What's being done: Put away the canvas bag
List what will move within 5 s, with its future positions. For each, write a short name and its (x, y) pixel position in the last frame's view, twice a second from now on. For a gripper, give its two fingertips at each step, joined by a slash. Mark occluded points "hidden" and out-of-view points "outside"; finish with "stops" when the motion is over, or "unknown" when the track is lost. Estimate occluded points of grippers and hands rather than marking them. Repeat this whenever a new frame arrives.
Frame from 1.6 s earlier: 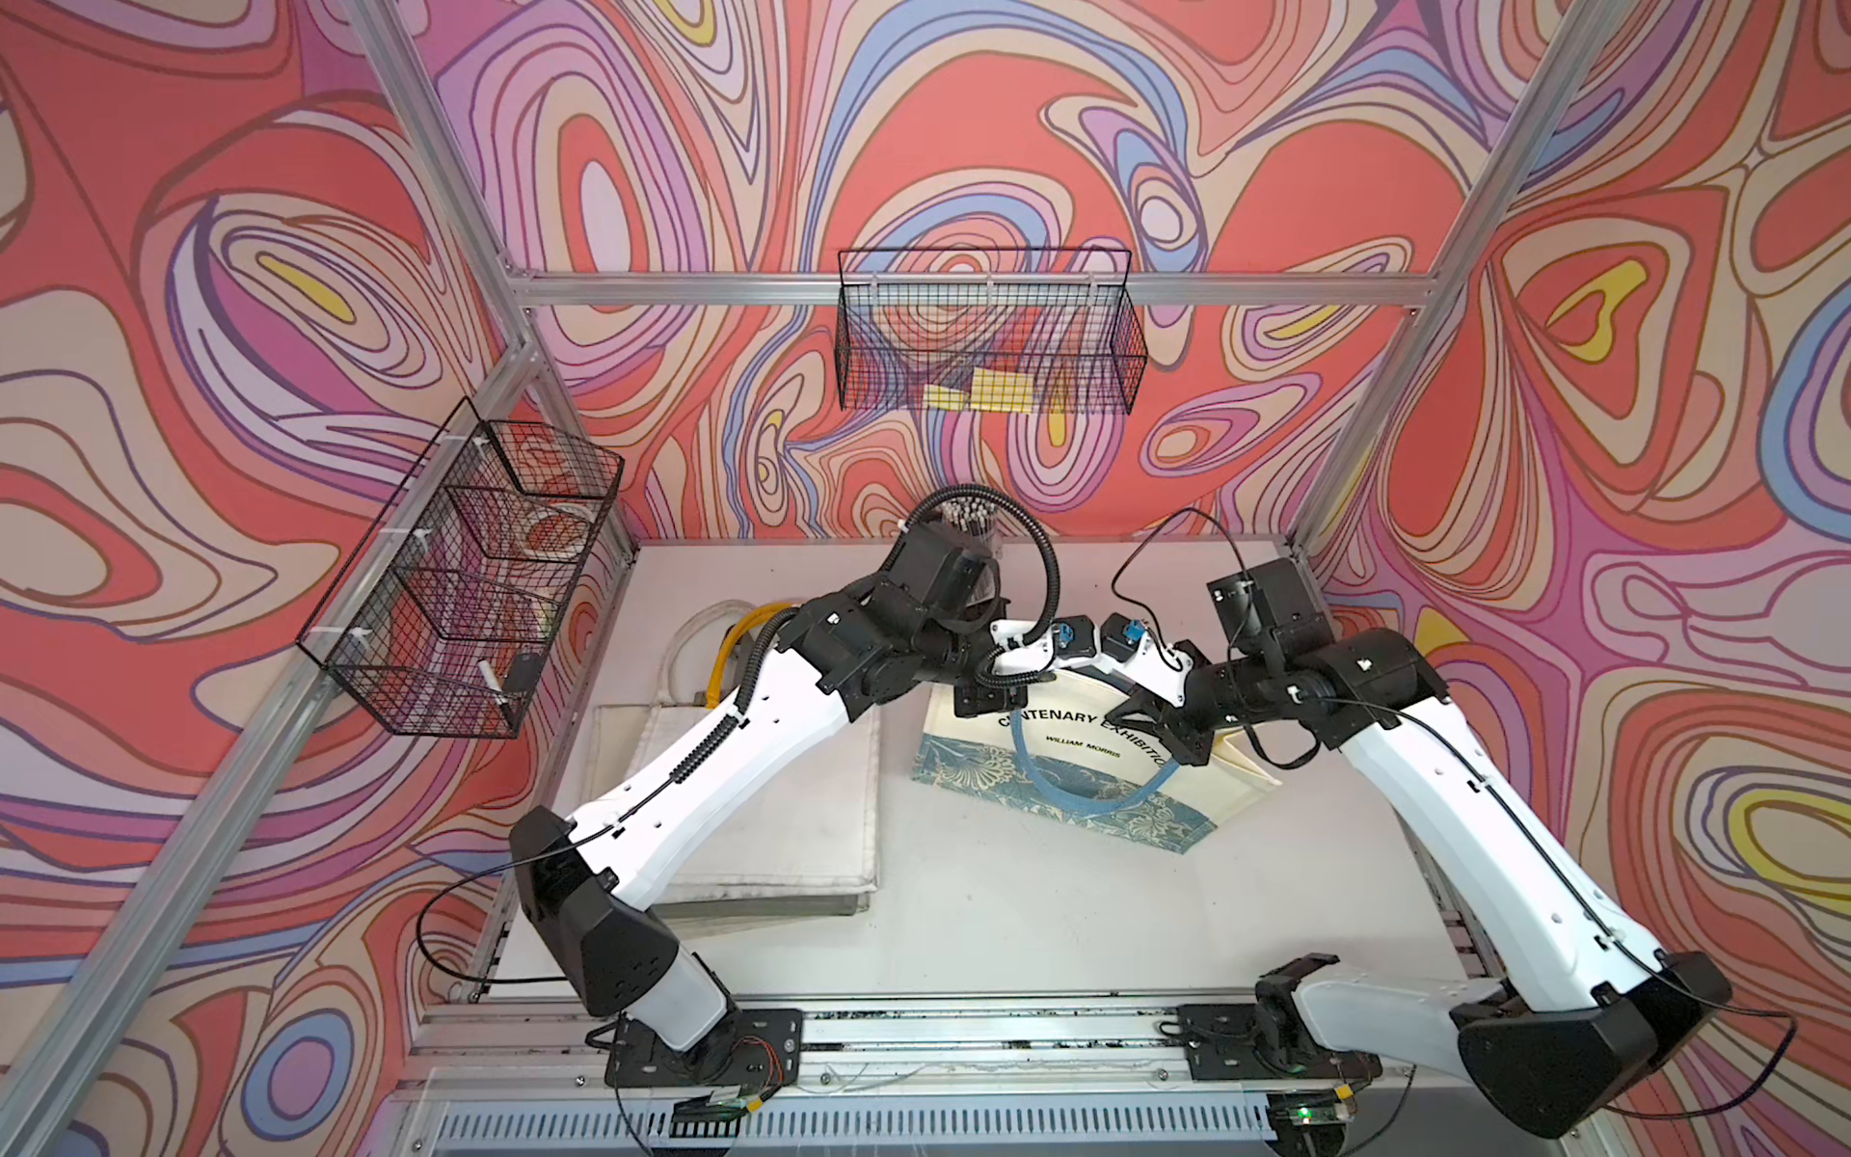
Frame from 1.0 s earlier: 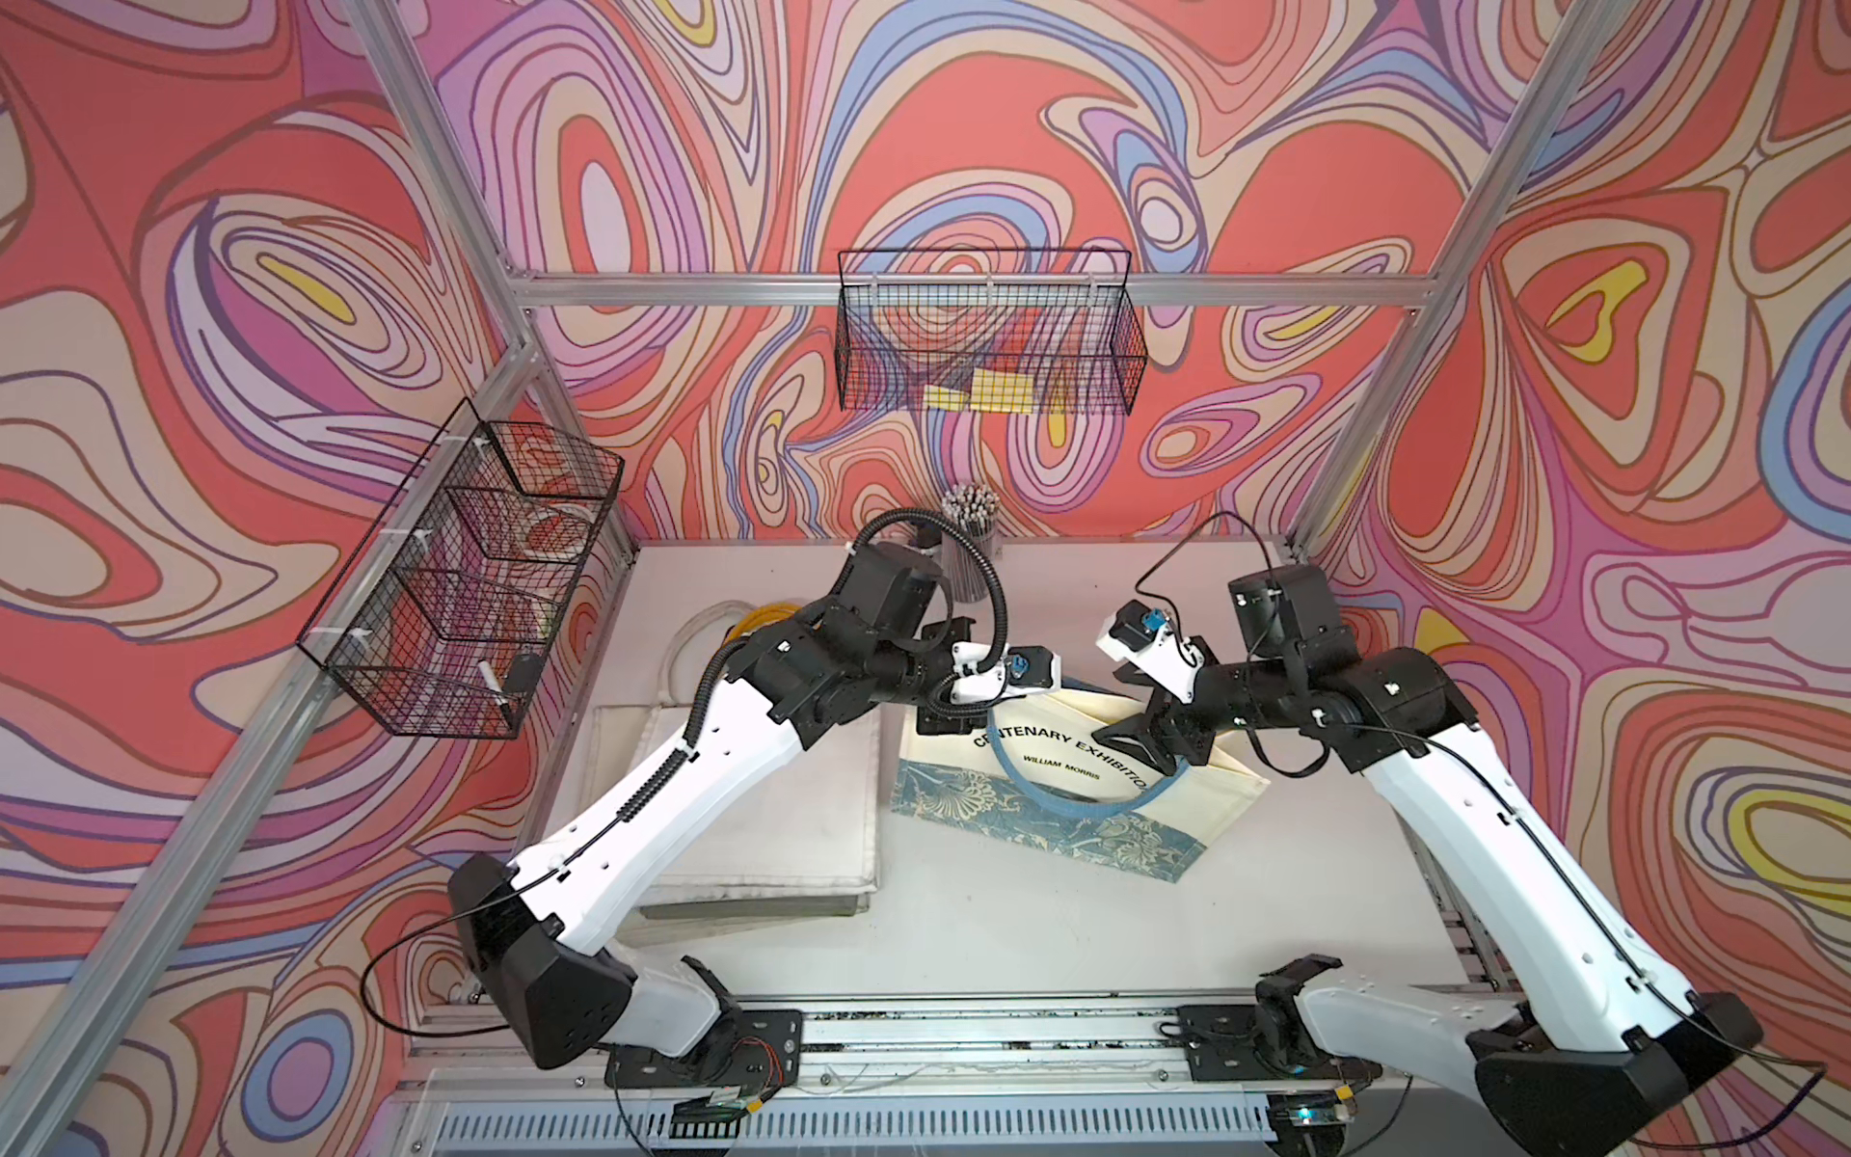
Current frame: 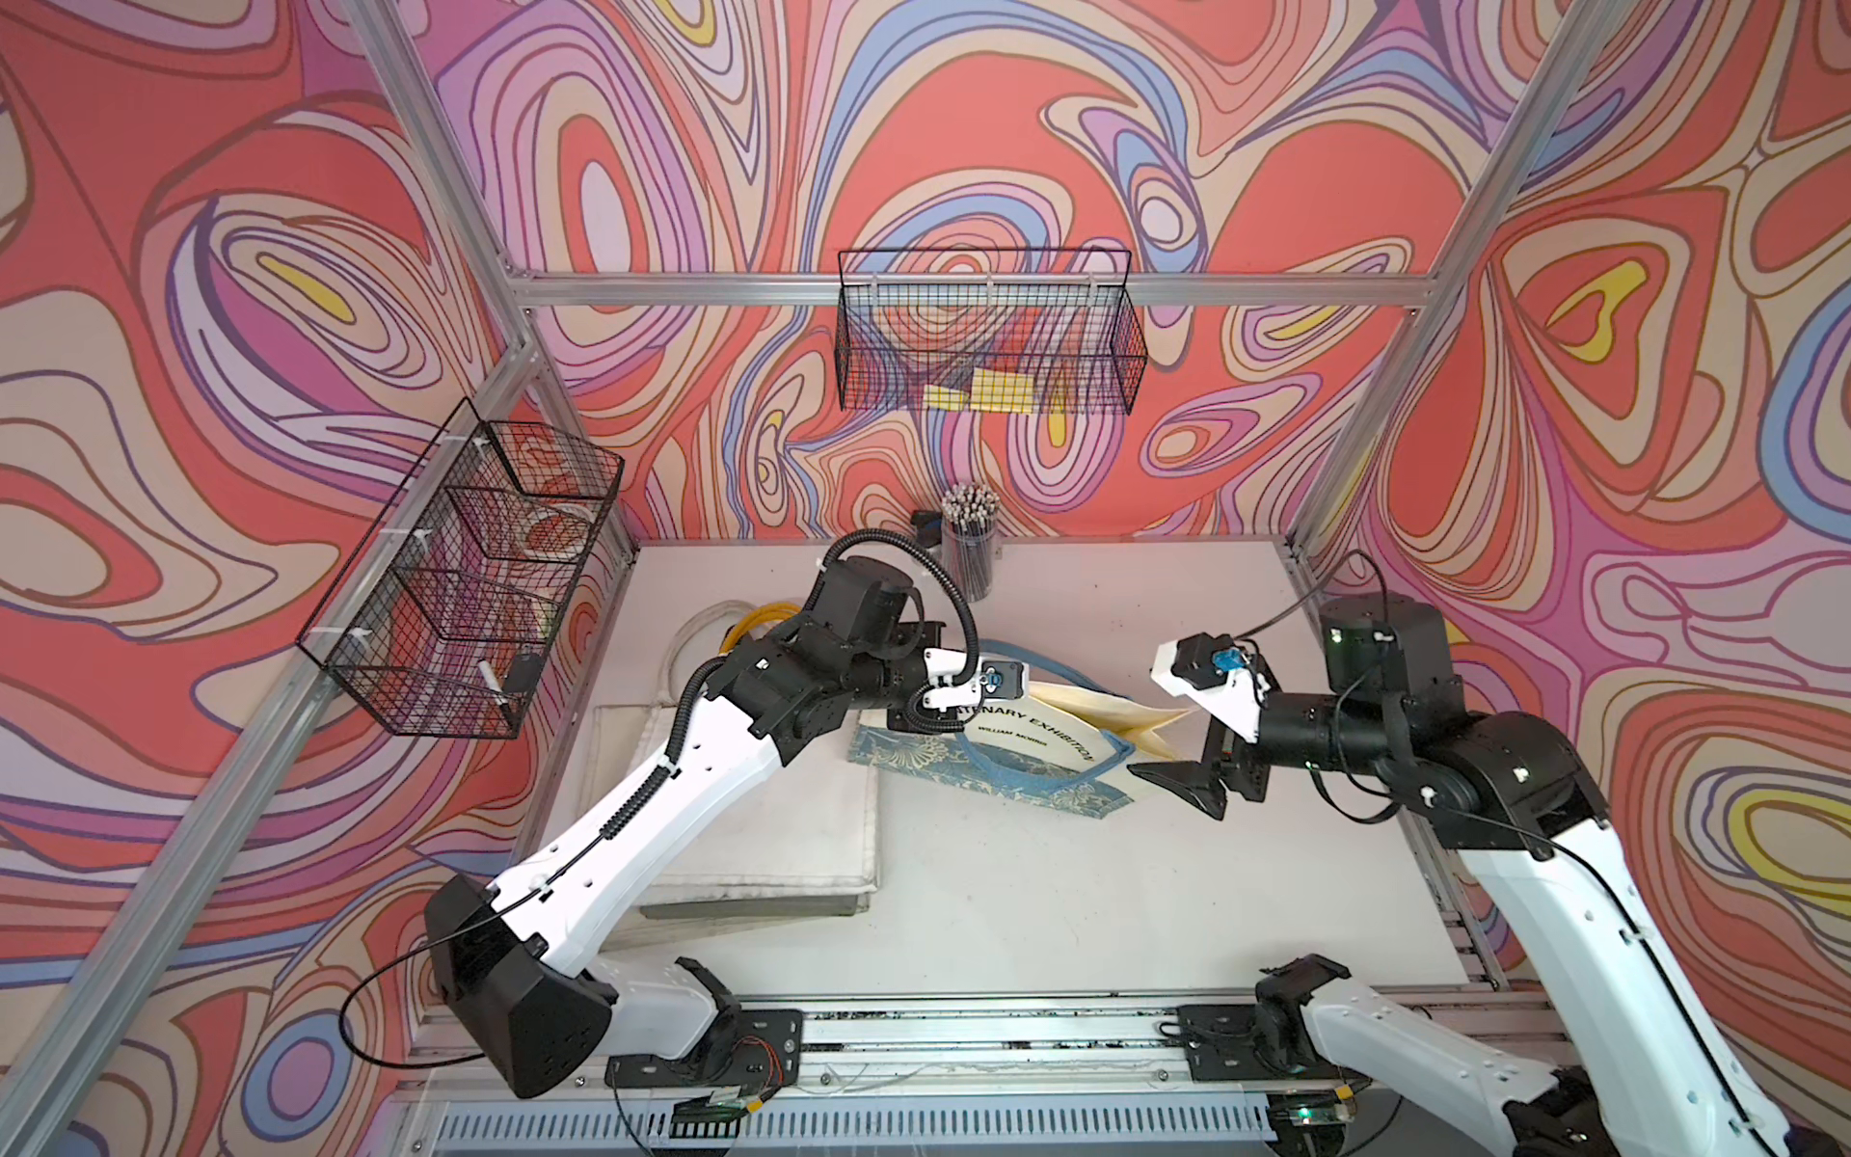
robot's left gripper: (984, 673)/(984, 680) (985, 675)/(985, 682) (982, 679)/(982, 686) (983, 669)/(982, 696) (1064, 685)/(1065, 748) (1098, 705)/(1100, 726) (1092, 676)/(1099, 733) (1057, 648)/(1068, 709) (1061, 694)/(1061, 705) (1026, 704)/(1026, 706) (1019, 670)/(1019, 672)
robot's right gripper: (1132, 765)/(1156, 675) (1137, 774)/(1166, 690) (1126, 770)/(1143, 704) (1135, 738)/(1136, 733) (1135, 735)/(1136, 729) (1135, 724)/(1137, 719) (1130, 726)/(1132, 721) (1126, 734)/(1128, 729) (1127, 726)/(1129, 721) (1115, 744)/(1143, 683) (1124, 749)/(1167, 674)

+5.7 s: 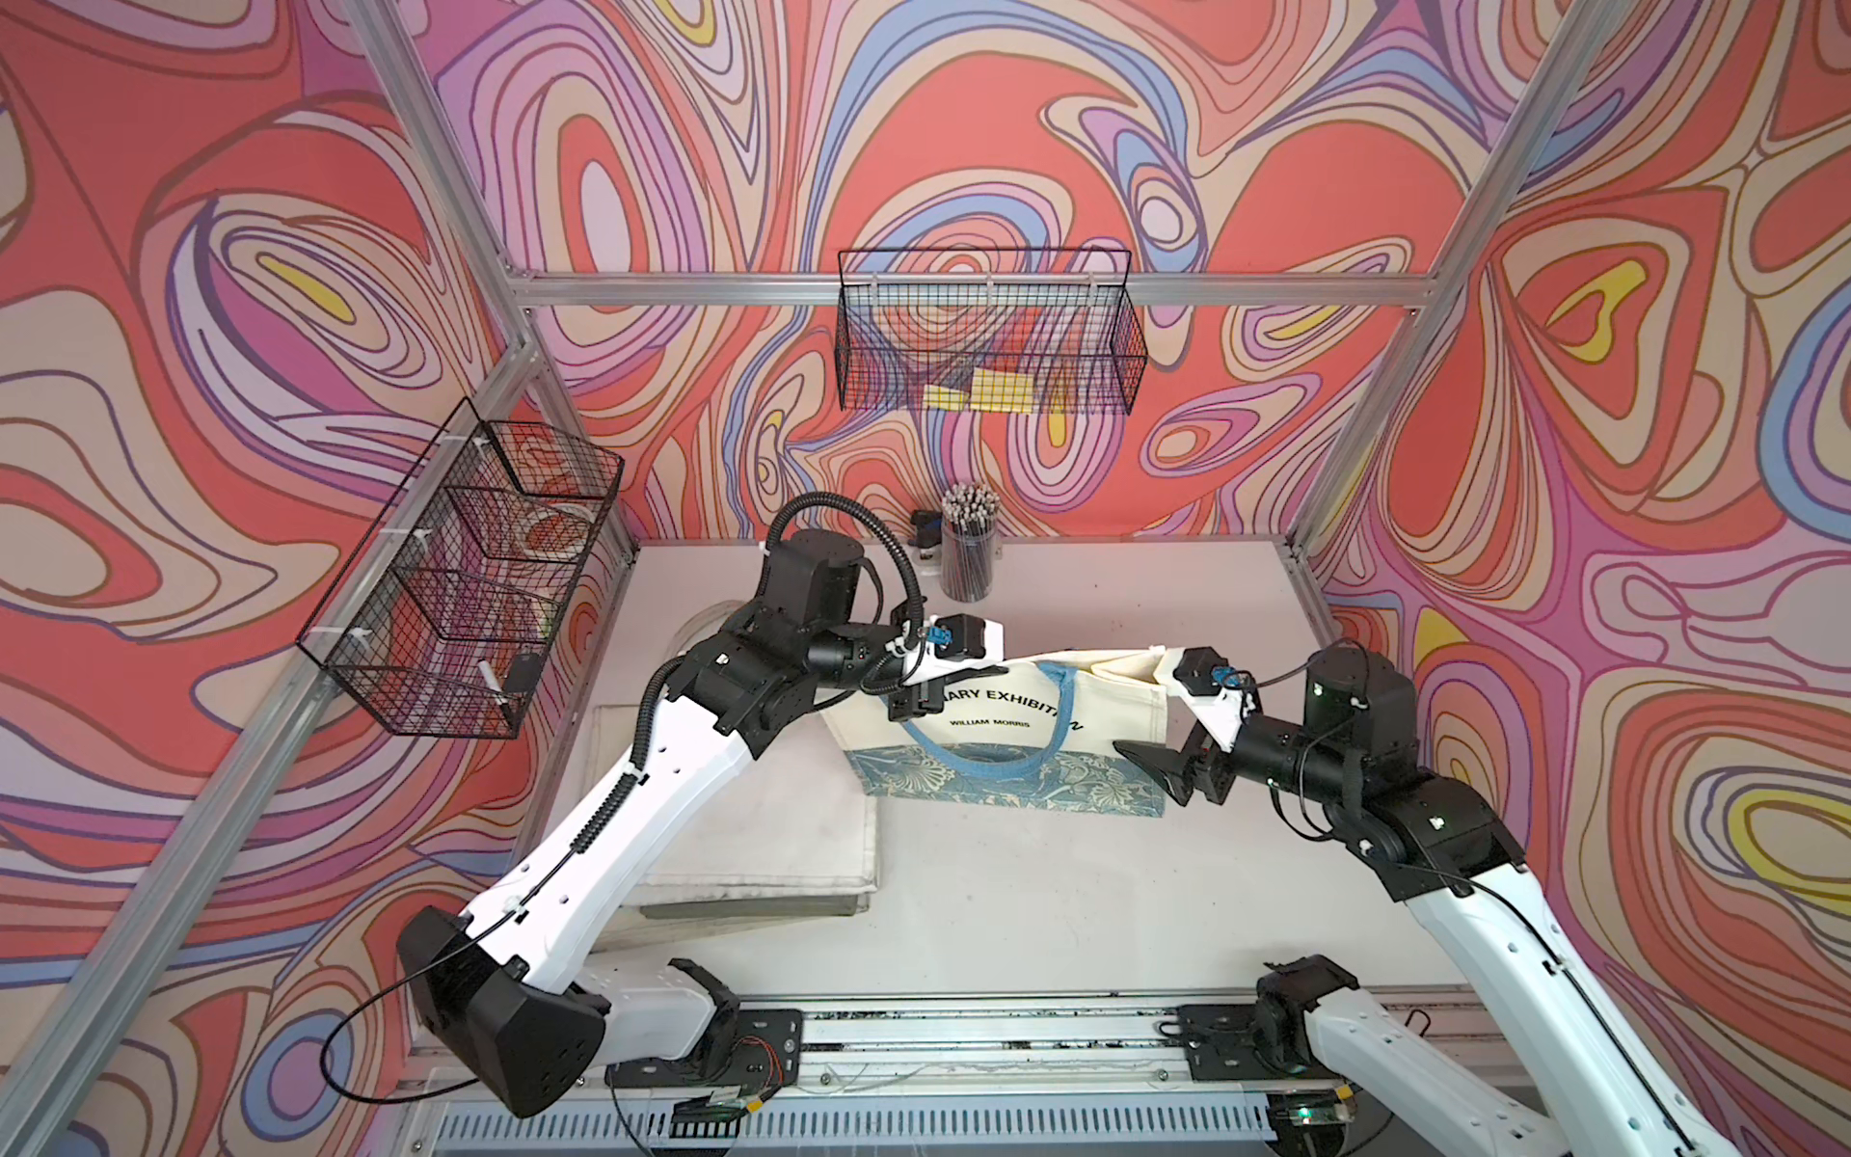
cream and blue canvas bag: (1006, 732) (1017, 730) (1038, 738) (1047, 738) (1035, 720) (1009, 715) (1004, 720) (1016, 709) (1082, 680) (1105, 680) (1107, 681)
robot's left gripper: (1005, 666)/(1005, 668) (1003, 655)/(1003, 663) (1059, 634)/(1061, 706) (1119, 611)/(1128, 683) (1114, 644)/(1114, 649) (1068, 648)/(1067, 654) (1041, 645)/(1040, 652) (1037, 613)/(1037, 620) (1045, 574)/(1052, 640) (1104, 581)/(1105, 655) (1104, 618)/(1104, 619)
robot's right gripper: (1117, 741)/(1152, 679) (1136, 714)/(1138, 711) (1154, 696)/(1155, 692) (1162, 693)/(1163, 690) (1155, 690)/(1166, 668) (1127, 733)/(1165, 667) (1131, 733)/(1166, 672) (1145, 712)/(1146, 709) (1186, 675)/(1189, 670) (1195, 648)/(1198, 642) (1191, 654)/(1193, 648)

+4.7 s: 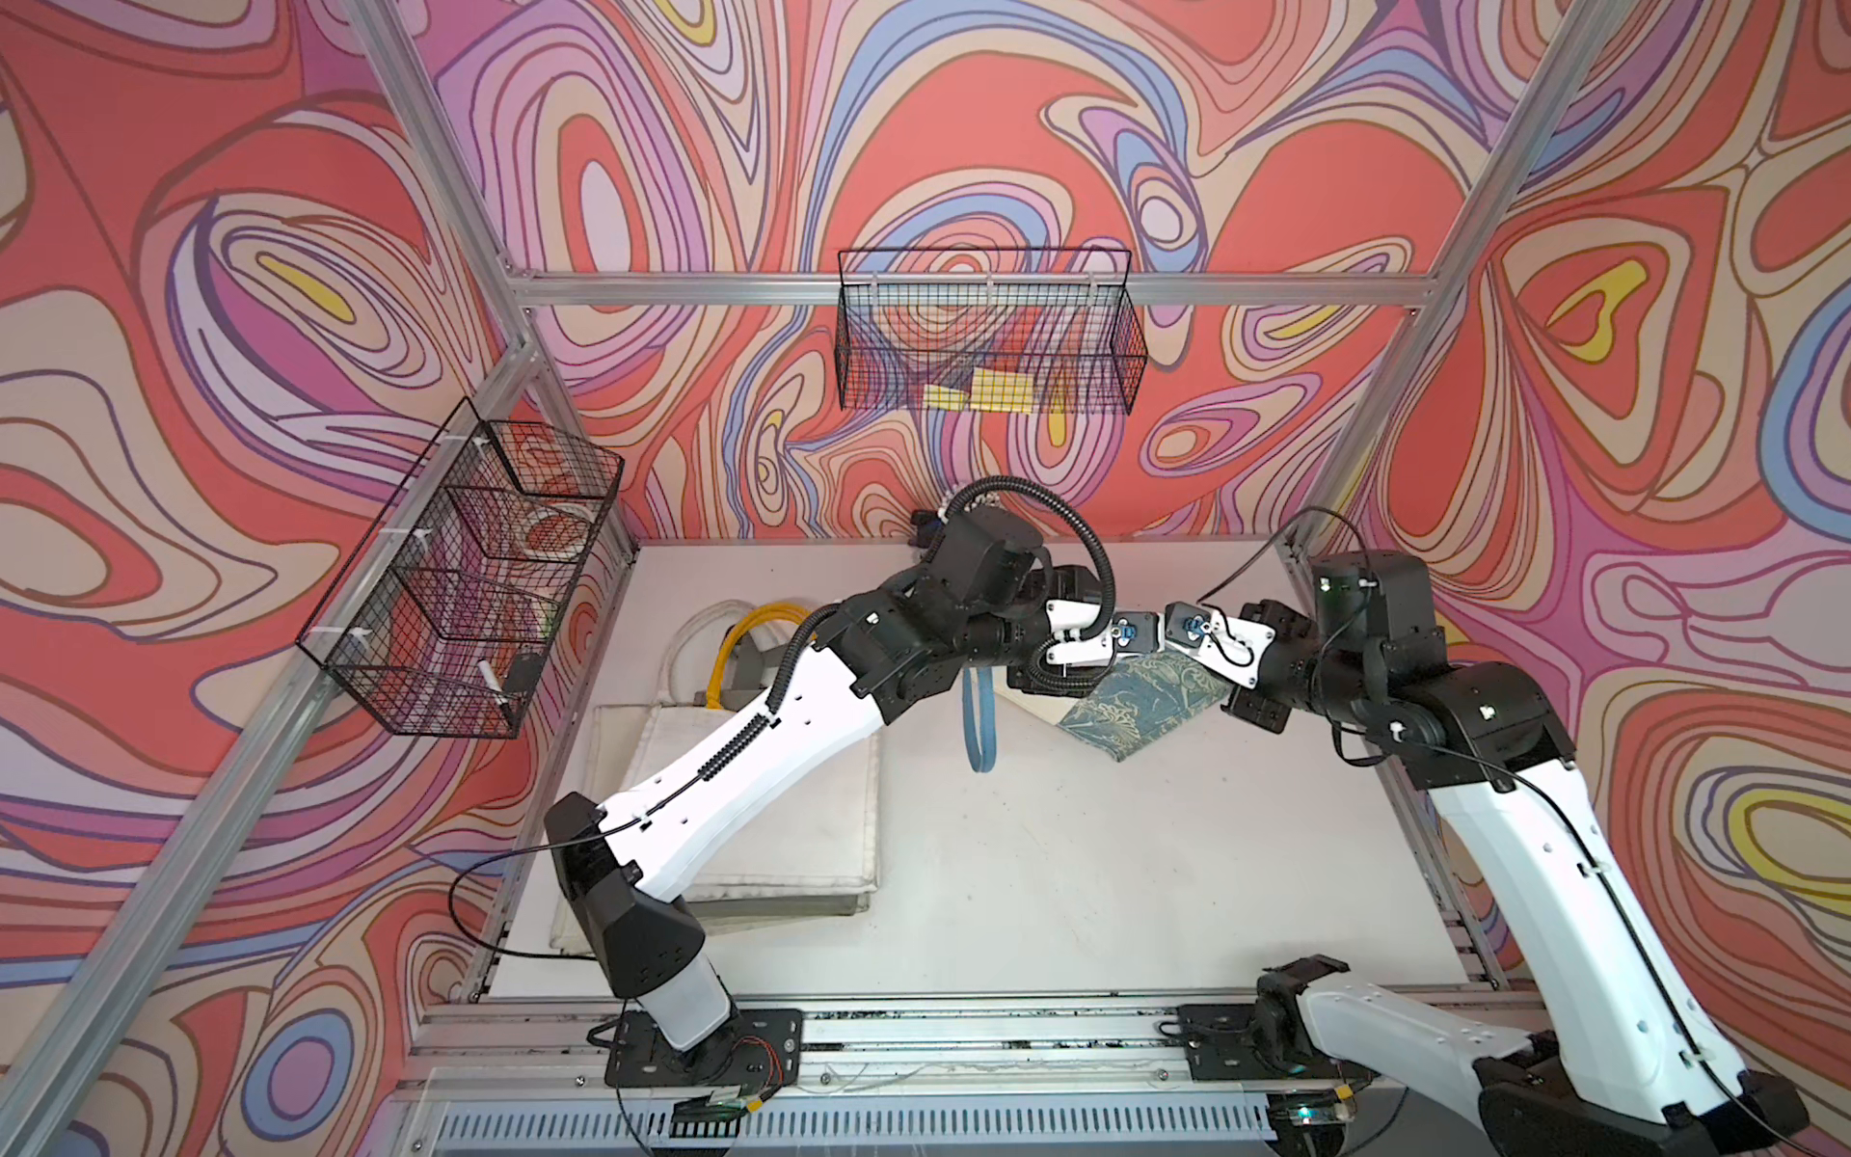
cream and blue canvas bag: (1111, 680) (1105, 683) (1050, 694) (1059, 709) (1056, 711) (1083, 714) (1093, 714) (1079, 706) (1057, 687) (1042, 676) (1047, 642)
robot's left gripper: (1109, 596)/(1110, 664) (1097, 617)/(1097, 621) (1023, 631)/(1023, 634) (1007, 629)/(1007, 633) (1002, 616)/(1002, 620) (1060, 607)/(1062, 679) (1115, 626)/(1115, 663) (1093, 634)/(1093, 641) (1061, 618)/(1061, 624) (1031, 601)/(1031, 608) (1011, 555)/(1024, 618)
robot's right gripper: (1193, 653)/(1195, 647) (1183, 658)/(1186, 652) (1128, 696)/(1160, 634) (1120, 707)/(1163, 637) (1129, 684)/(1130, 682) (1134, 674)/(1136, 670) (1140, 674)/(1141, 670) (1130, 699)/(1159, 640) (1124, 713)/(1161, 655) (1135, 705)/(1148, 684) (1164, 650)/(1166, 646)

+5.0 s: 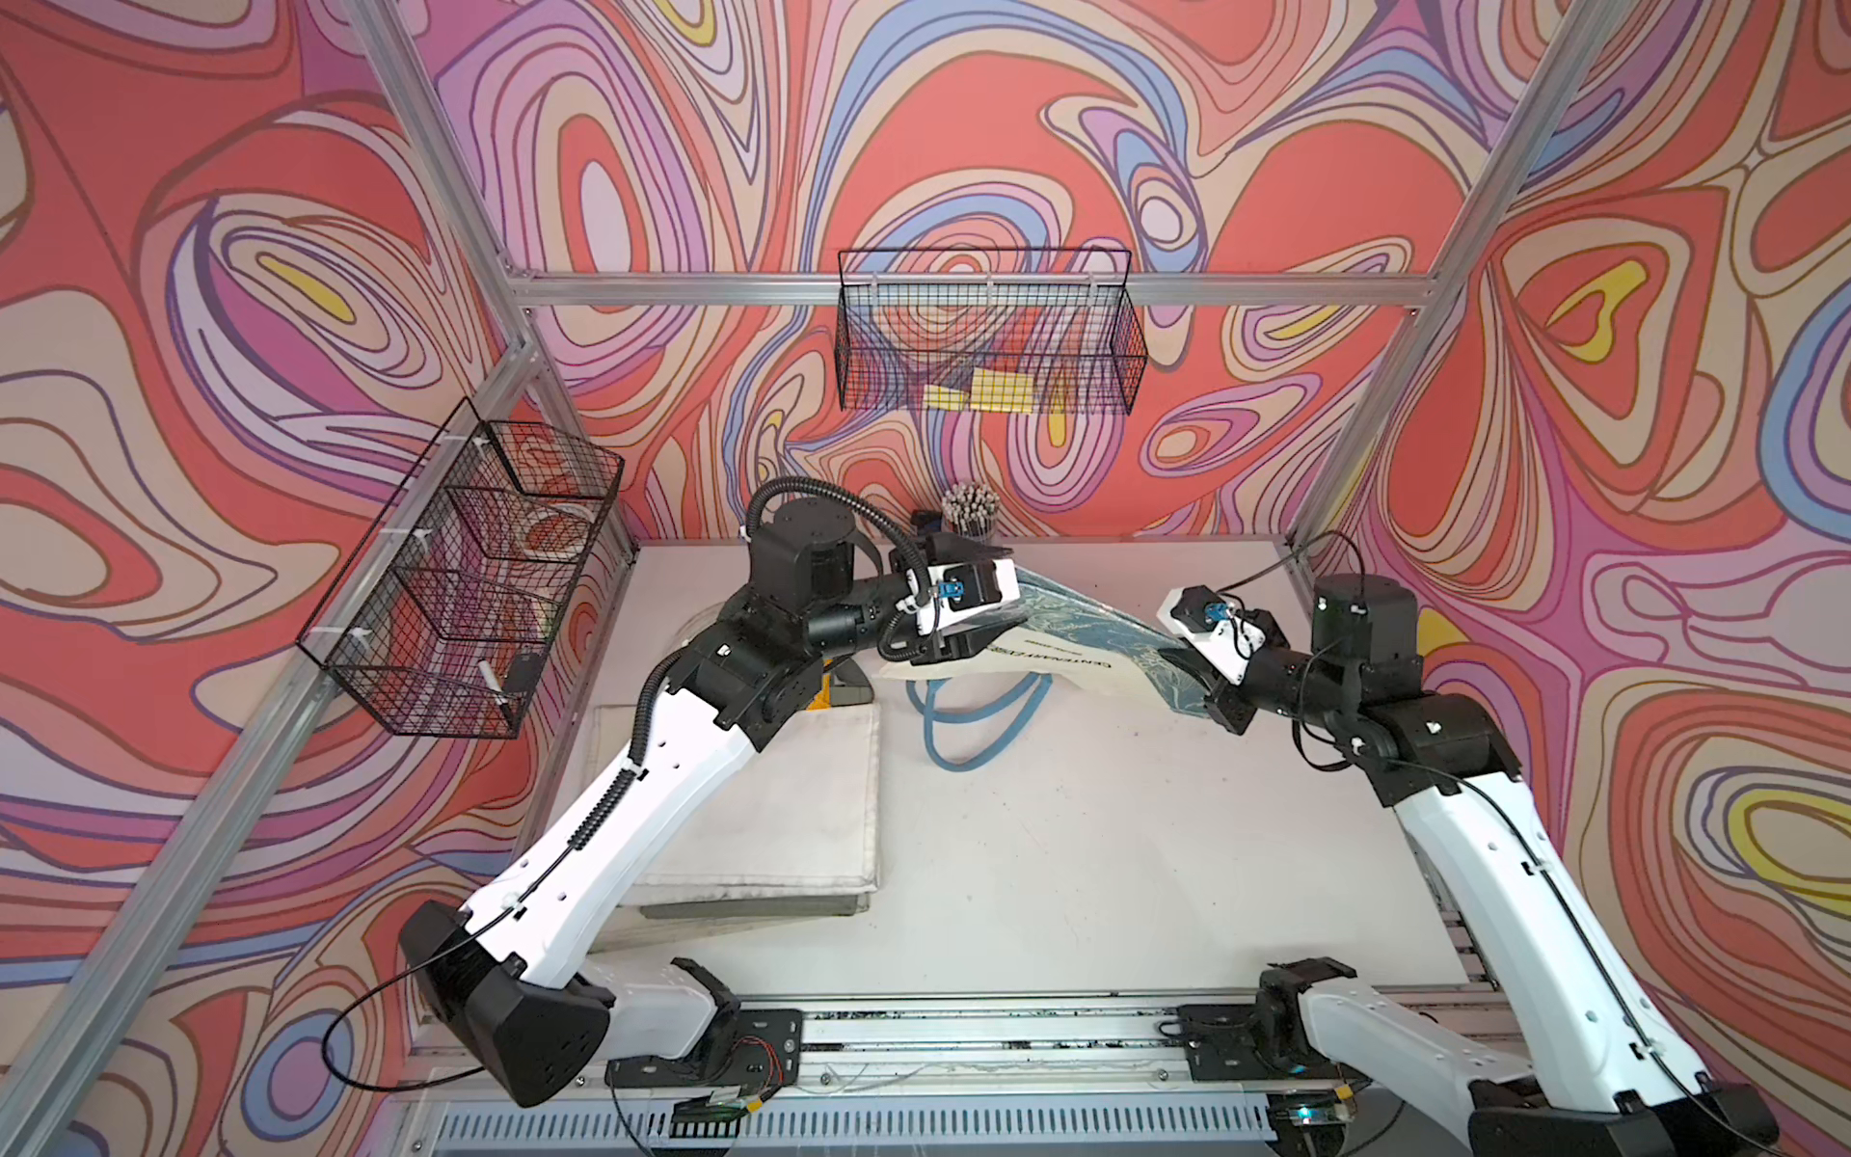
cream and blue canvas bag: (1047, 642) (1064, 636) (1076, 648) (1088, 648) (1076, 654) (1070, 668) (1061, 654) (1059, 657) (1067, 659) (1030, 657) (998, 673)
robot's left gripper: (1011, 555)/(1024, 618) (1106, 584)/(1104, 664) (1119, 585)/(1117, 649) (1102, 610)/(1102, 613) (1044, 621)/(1044, 625) (1018, 620)/(1018, 624) (1003, 614)/(1003, 618) (1108, 608)/(1105, 666) (1117, 623)/(1117, 631) (1052, 615)/(1053, 619) (1027, 629)/(1027, 633)
robot's right gripper: (1164, 650)/(1166, 646) (1189, 654)/(1191, 650) (1196, 654)/(1199, 651) (1195, 653)/(1198, 649) (1169, 680)/(1198, 634) (1157, 689)/(1191, 635) (1164, 668)/(1167, 664) (1175, 648)/(1178, 643) (1178, 651)/(1180, 647) (1151, 691)/(1181, 637) (1121, 673)/(1155, 614)

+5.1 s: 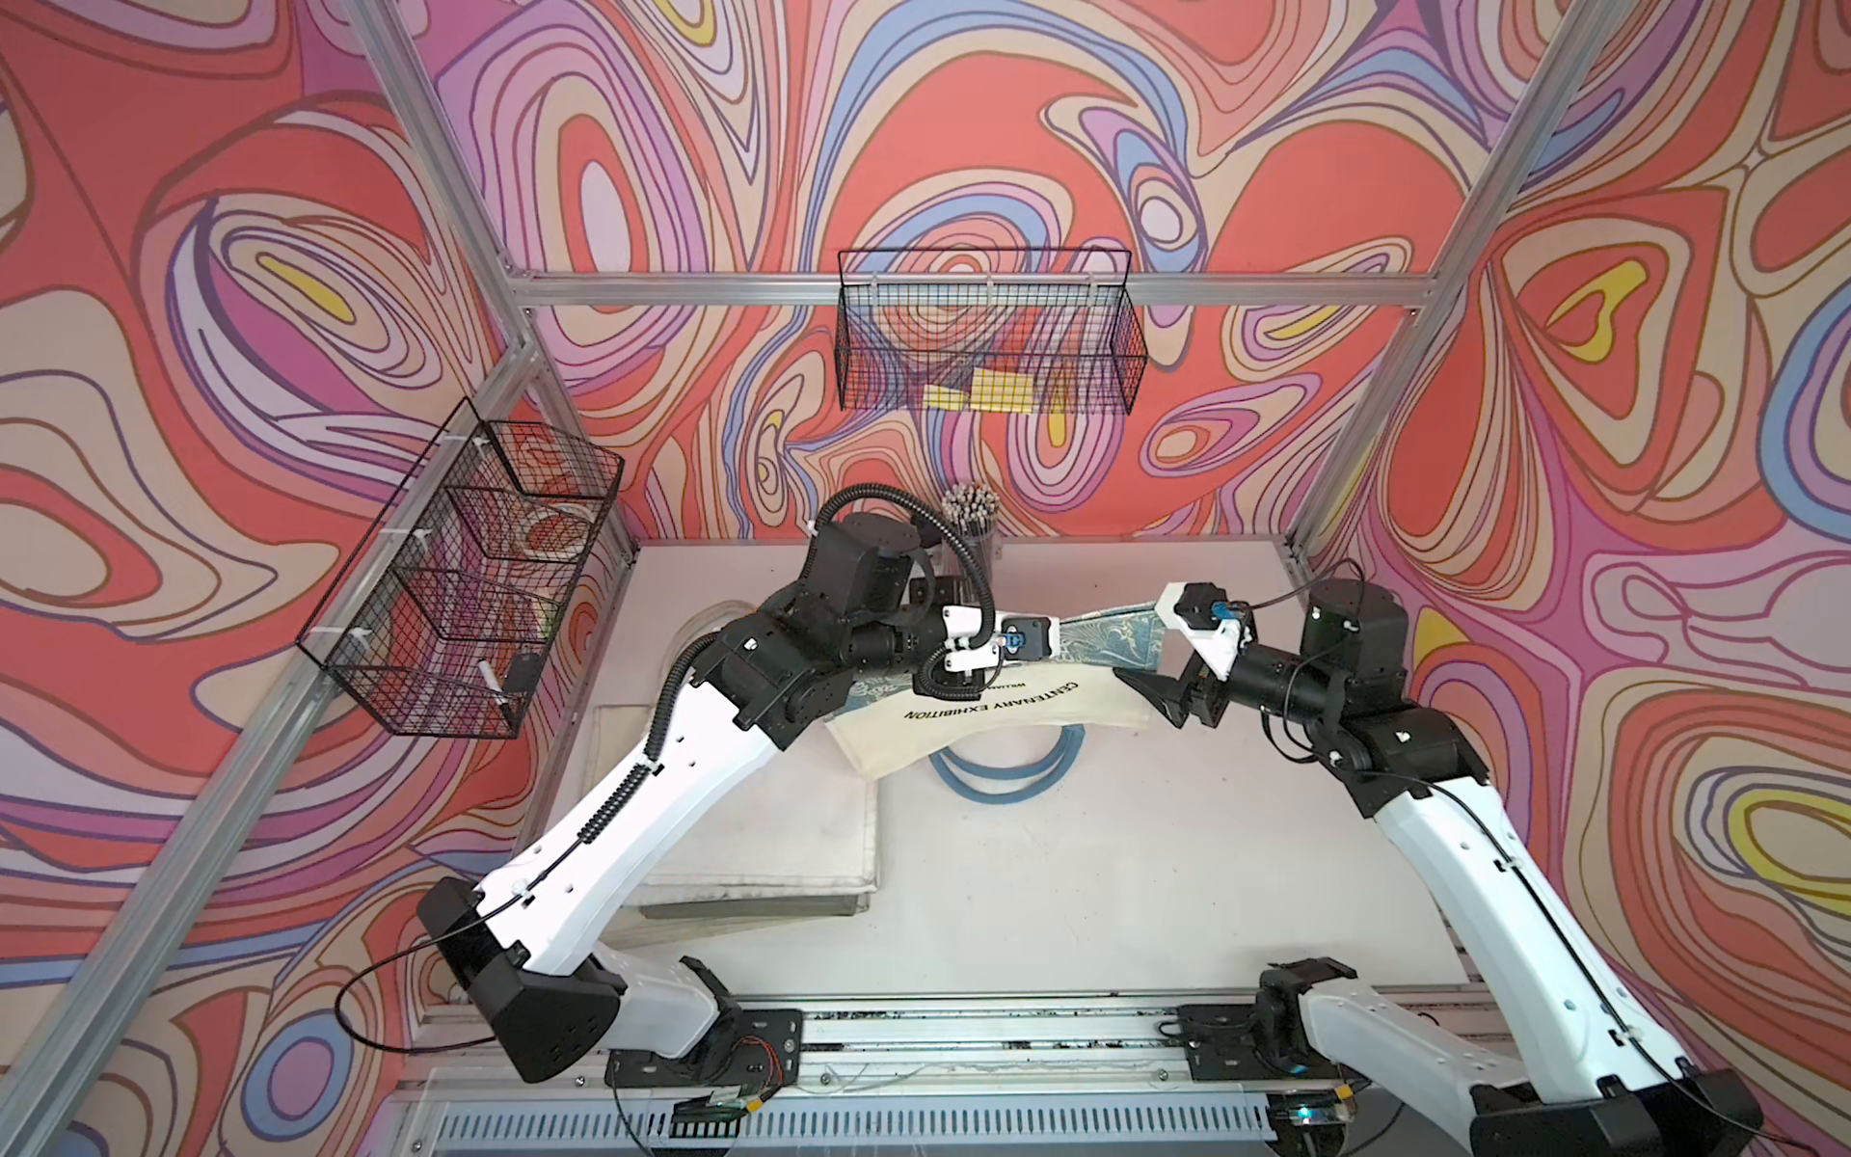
cream and blue canvas bag: (992, 677) (986, 665) (949, 619) (884, 584) (876, 511) (847, 606) (849, 648) (854, 685) (847, 731) (842, 761) (847, 777)
robot's left gripper: (1021, 629)/(1021, 633) (1012, 624)/(1012, 628) (969, 567)/(970, 571) (890, 509)/(891, 512) (875, 439)/(877, 442) (826, 563)/(839, 581) (749, 572)/(828, 634) (726, 605)/(816, 636) (729, 688)/(814, 687) (724, 747)/(804, 728) (728, 796)/(802, 773)
robot's right gripper: (1118, 668)/(1152, 607) (1100, 686)/(1122, 631) (1053, 623)/(1054, 621) (965, 572)/(967, 570) (948, 508)/(950, 506) (927, 627)/(929, 625) (940, 668)/(942, 666) (943, 709)/(944, 707) (953, 734)/(954, 731) (962, 749)/(963, 746) (964, 759)/(965, 755)

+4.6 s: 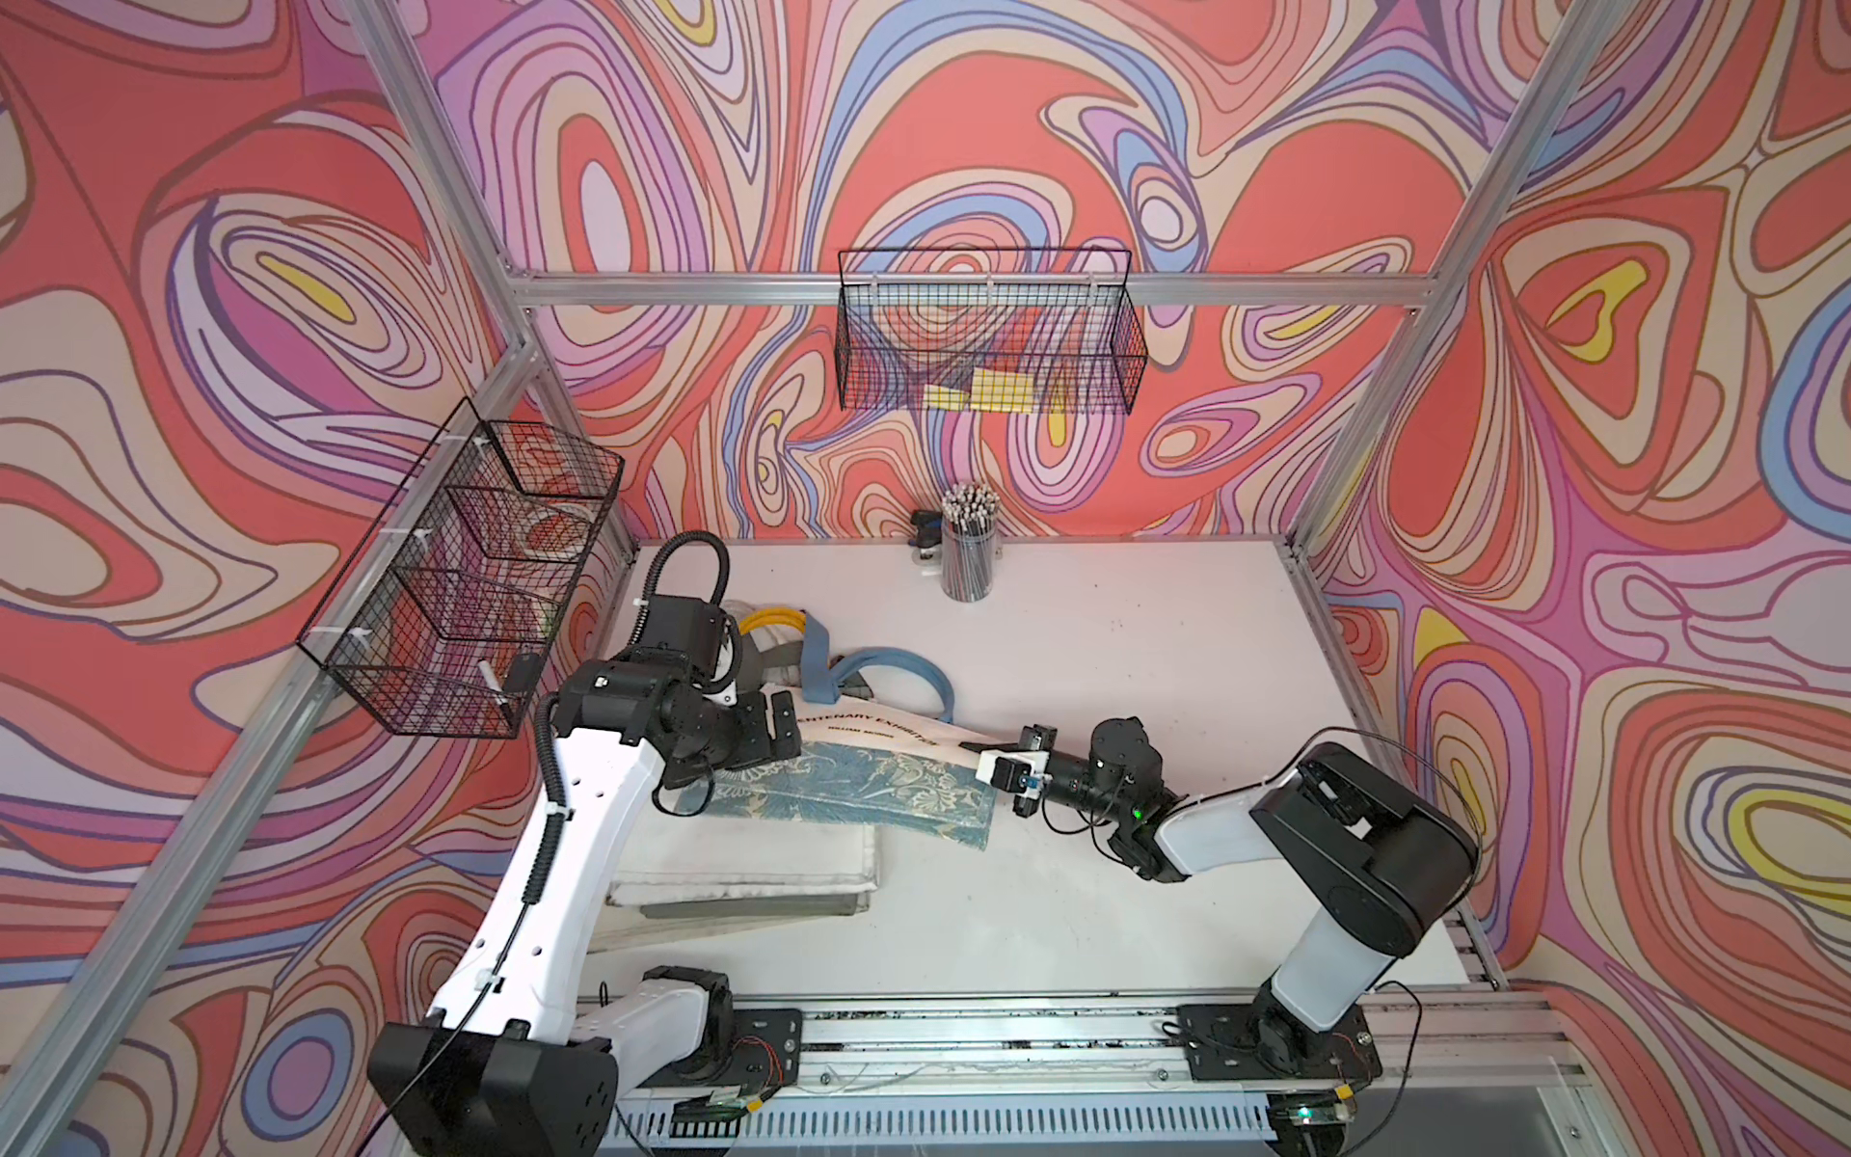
cream and blue canvas bag: (842, 767) (848, 780) (855, 793) (856, 795) (847, 781) (769, 784) (756, 803) stops
robot's left gripper: (718, 762)/(797, 740) (729, 795)/(802, 771) (716, 764)/(787, 743) (745, 755)/(764, 750) (734, 710)/(734, 710) (661, 712)/(661, 712) (642, 737)/(644, 737) (603, 725)/(651, 712) (713, 793)/(751, 776) (721, 823)/(759, 804) (715, 739)/(763, 729)
robot's right gripper: (962, 749)/(963, 746) (964, 763)/(964, 759) (974, 768)/(975, 760) (974, 773)/(974, 766) (966, 758)/(966, 755) (883, 732)/(883, 728) (871, 773)/(873, 729) (911, 761)/(920, 695) (900, 735)/(918, 678) (848, 823)/(852, 794) (886, 770)/(906, 722)

